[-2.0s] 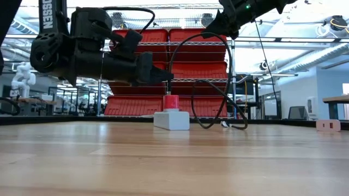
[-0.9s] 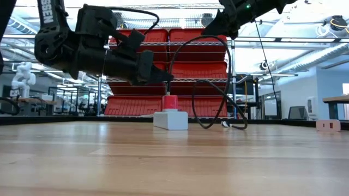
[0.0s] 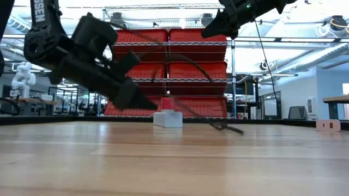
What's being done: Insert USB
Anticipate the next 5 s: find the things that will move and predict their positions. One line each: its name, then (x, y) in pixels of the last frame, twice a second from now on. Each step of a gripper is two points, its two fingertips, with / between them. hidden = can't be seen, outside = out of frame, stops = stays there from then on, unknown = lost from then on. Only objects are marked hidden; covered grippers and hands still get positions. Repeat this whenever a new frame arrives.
black USB cable: (188, 93) (200, 125) (200, 126) (200, 126) (214, 128) (229, 129) (232, 128) (232, 128) (223, 125) (179, 110) (150, 92)
robot's left gripper: (158, 106)/(158, 106) (159, 87)/(159, 87) (149, 69)/(149, 69) (146, 72)/(146, 72) (146, 73)/(146, 73) (145, 75)/(145, 75) (145, 73)/(145, 73) (146, 68)/(146, 68) (145, 70)/(145, 70) (146, 60)/(146, 60) (132, 40)/(132, 40)
robot's right gripper: (201, 35)/(202, 37) (197, 55)/(195, 59) (174, 96)/(171, 96) (185, 118)/(183, 118) (197, 125)/(196, 125) (219, 126)/(219, 126) (206, 114)/(198, 114) (191, 124)/(181, 121) (184, 137)/(182, 136) (157, 96)/(157, 96) (166, 62)/(166, 62)

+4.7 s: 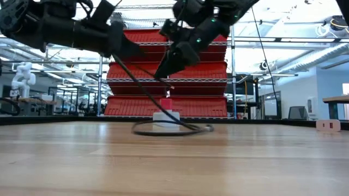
black USB cable: (161, 103) (142, 85) (138, 83) (141, 87) (140, 89) (139, 90) (136, 85) (134, 81) (135, 78) (136, 73) (137, 73)
robot's left gripper: (146, 50)/(146, 50) (130, 43)/(130, 43) (136, 50)/(137, 49) (137, 51)/(138, 49) (137, 51)/(138, 49) (137, 51)/(138, 49) (137, 51)/(138, 49) (138, 52)/(138, 51) (157, 47)/(158, 46) (159, 53)/(162, 47) (166, 51)/(170, 44)
robot's right gripper: (155, 78)/(155, 78) (172, 56)/(172, 56) (169, 59)/(169, 59) (162, 57)/(162, 57) (161, 56)/(161, 57) (167, 62)/(167, 62) (164, 65)/(164, 65) (165, 66)/(165, 66) (165, 57)/(165, 57) (164, 42)/(164, 42) (163, 40)/(163, 40)

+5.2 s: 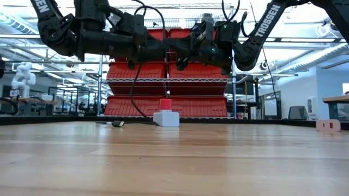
black USB cable: (137, 72) (137, 72) (134, 76) (130, 83) (123, 86) (122, 88) (126, 90) stops
white power strip: (166, 119) (166, 119) (166, 119) (166, 119) (159, 119) (156, 119) (157, 119) stops
red USB charger: (166, 104) (166, 104) (166, 104) (166, 104) (158, 104) (155, 104) (155, 104) stops
robot's left gripper: (166, 53)/(169, 46) (168, 49)/(168, 49) (163, 56)/(163, 56) (156, 65)/(157, 65) (148, 72)/(149, 72) (156, 76)/(157, 76) (156, 86)/(156, 86) (154, 85)/(155, 84) (161, 85)/(161, 85) (154, 86)/(155, 86) (156, 85)/(157, 85)
robot's right gripper: (163, 40)/(163, 40) (162, 42)/(162, 42) (166, 43)/(166, 43) (179, 103)/(180, 103) (162, 110)/(162, 110) (183, 118)/(183, 118) (206, 105)/(206, 105) stops

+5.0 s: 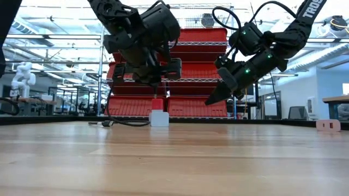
black USB cable: (124, 90) (124, 90) (124, 90) (124, 89) (124, 89) (123, 88) (123, 88) (123, 88) (122, 88) (115, 89) (112, 90)
white power strip: (159, 119) (159, 119) (159, 119) (159, 119) (159, 119) (159, 119) (159, 119) (160, 119) (158, 119) (150, 118) (146, 118)
red USB charger: (158, 104) (158, 104) (158, 104) (158, 104) (158, 104) (158, 104) (158, 104) (159, 105) (157, 104) (148, 104) (145, 104)
robot's left gripper: (156, 85)/(157, 85) (156, 86)/(157, 86) (157, 86)/(158, 86) (155, 86)/(156, 86) (156, 83)/(157, 83) (155, 83)/(156, 83) (154, 83)/(155, 83) (154, 83)/(155, 83) (154, 83)/(155, 83) (149, 81)/(150, 81) (145, 83)/(146, 83)
robot's right gripper: (205, 104)/(205, 104) (205, 105)/(205, 105) (199, 94)/(199, 94) (199, 94)/(199, 94) (197, 95)/(197, 95) (174, 114)/(174, 114) (168, 119)/(168, 119) (172, 122)/(172, 122) (163, 116)/(163, 116) (172, 119)/(172, 119) (196, 110)/(196, 110)

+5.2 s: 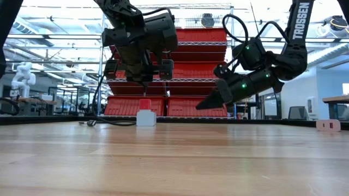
robot's left gripper: (146, 83)/(146, 83) (144, 86)/(145, 86) (147, 85)/(148, 85) (147, 87)/(148, 87) (146, 88)/(146, 88) (144, 91)/(145, 91) (143, 95)/(144, 95) (142, 102)/(147, 102) (145, 96)/(150, 96) (146, 95)/(151, 96) (143, 93)/(148, 94)
robot's right gripper: (196, 108)/(196, 108) (196, 108)/(196, 108) (196, 108)/(196, 108) (196, 108)/(196, 108) (196, 109)/(196, 109) (196, 109)/(196, 109) (195, 108)/(195, 108) (195, 108)/(195, 108) (195, 108)/(195, 108) (196, 110)/(196, 110) (196, 101)/(197, 102)

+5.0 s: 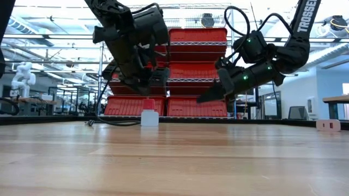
black USB cable: (117, 91) (116, 91) (115, 91) (115, 91) (115, 91) (115, 91) (115, 91) (115, 91) (115, 91) (113, 110) (112, 120)
robot's left gripper: (143, 93)/(148, 94) (143, 87)/(148, 87) (139, 79)/(143, 80) (136, 77)/(141, 78) (135, 86)/(139, 87) (136, 78)/(140, 77) (122, 76)/(124, 74) (127, 75)/(128, 75) stops
robot's right gripper: (196, 101)/(197, 102) (197, 102)/(199, 103) (196, 100)/(198, 103) (170, 68)/(171, 72) (163, 75)/(164, 78) (162, 78)/(163, 81) (156, 73)/(158, 77) (146, 75)/(150, 80) (143, 77)/(146, 80) (142, 84)/(145, 87) (147, 82)/(149, 84)

